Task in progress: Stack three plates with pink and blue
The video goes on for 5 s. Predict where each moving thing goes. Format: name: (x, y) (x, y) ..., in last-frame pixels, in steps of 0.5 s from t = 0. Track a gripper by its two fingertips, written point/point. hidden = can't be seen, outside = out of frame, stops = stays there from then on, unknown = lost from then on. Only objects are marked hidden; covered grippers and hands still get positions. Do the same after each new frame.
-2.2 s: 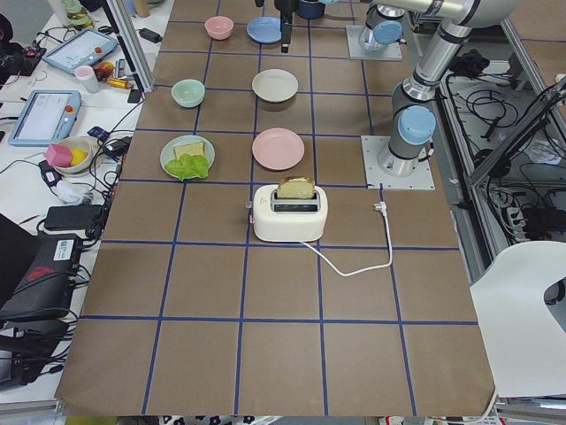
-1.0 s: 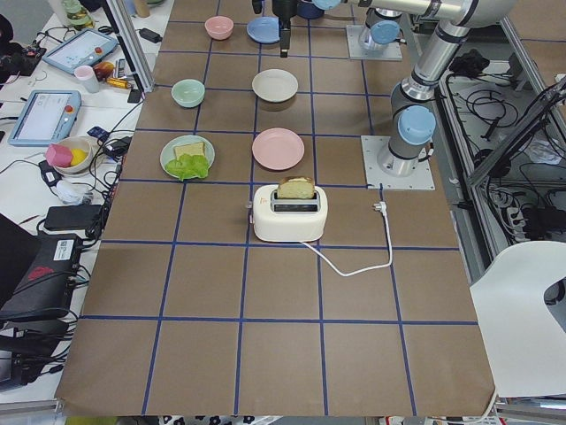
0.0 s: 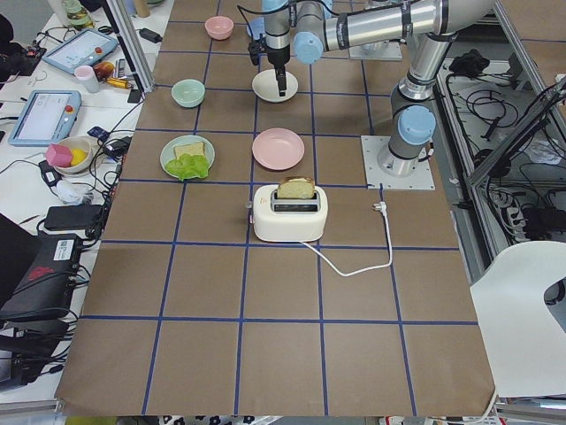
pink plate: (278, 149) (278, 149) (278, 149) (278, 149) (278, 149) (278, 149) (278, 149) (278, 149) (278, 149) (277, 146) (271, 131)
robot's left gripper: (283, 94)/(280, 78) (282, 109)/(280, 93) (279, 117)/(276, 102) (275, 122)/(273, 107) (276, 131)/(274, 118) (276, 134)/(274, 122) (278, 134)/(275, 124) (278, 134)/(276, 126) (277, 133)/(276, 129) (277, 132)/(276, 132) (272, 129)/(272, 129)
robot's right gripper: (269, 9)/outside (268, 15)/(269, 6) (268, 19)/(269, 11) (269, 23)/(270, 15) (269, 24)/(269, 18) (269, 22)/(269, 21) (268, 19)/(268, 18) (266, 12)/(266, 11) (265, 9)/(265, 9) stops

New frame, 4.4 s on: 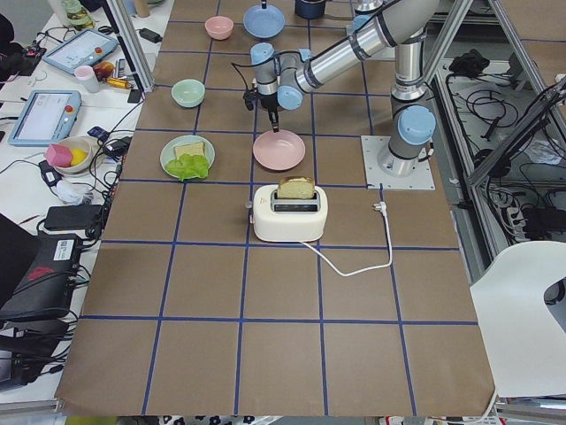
pink plate: (279, 150) (273, 134) (267, 119) (263, 106) (266, 97) (268, 90) (271, 86) stops
robot's left gripper: (277, 132)/(276, 131) (274, 131)/(274, 130) (267, 114)/(267, 114) (267, 88)/(267, 87) (271, 78)/(271, 77) (270, 70)/(270, 70) (271, 66)/(271, 65) (275, 69)/(275, 69) stops

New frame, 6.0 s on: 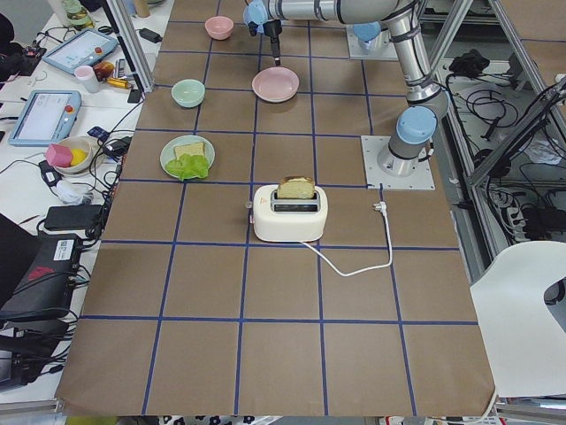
blue plate: (264, 16) (265, 24) (266, 33) (268, 43) (270, 59) (271, 68) (273, 76) (275, 82) stops
robot's left gripper: (279, 67)/(279, 60) (273, 55)/(274, 47) (262, 50)/(264, 42) (252, 53)/(256, 44) (250, 62)/(255, 50) (251, 68)/(255, 55) (256, 69)/(259, 55) (264, 64)/(266, 49) stops
robot's right gripper: (266, 4)/(266, 3) (268, 10)/(268, 9) (270, 17)/(270, 16) (272, 29)/(273, 29) (274, 45)/(274, 44) (277, 56)/(277, 55) (280, 61)/(280, 60) (276, 61)/(278, 56) (260, 42)/(263, 30) (261, 11)/outside outside

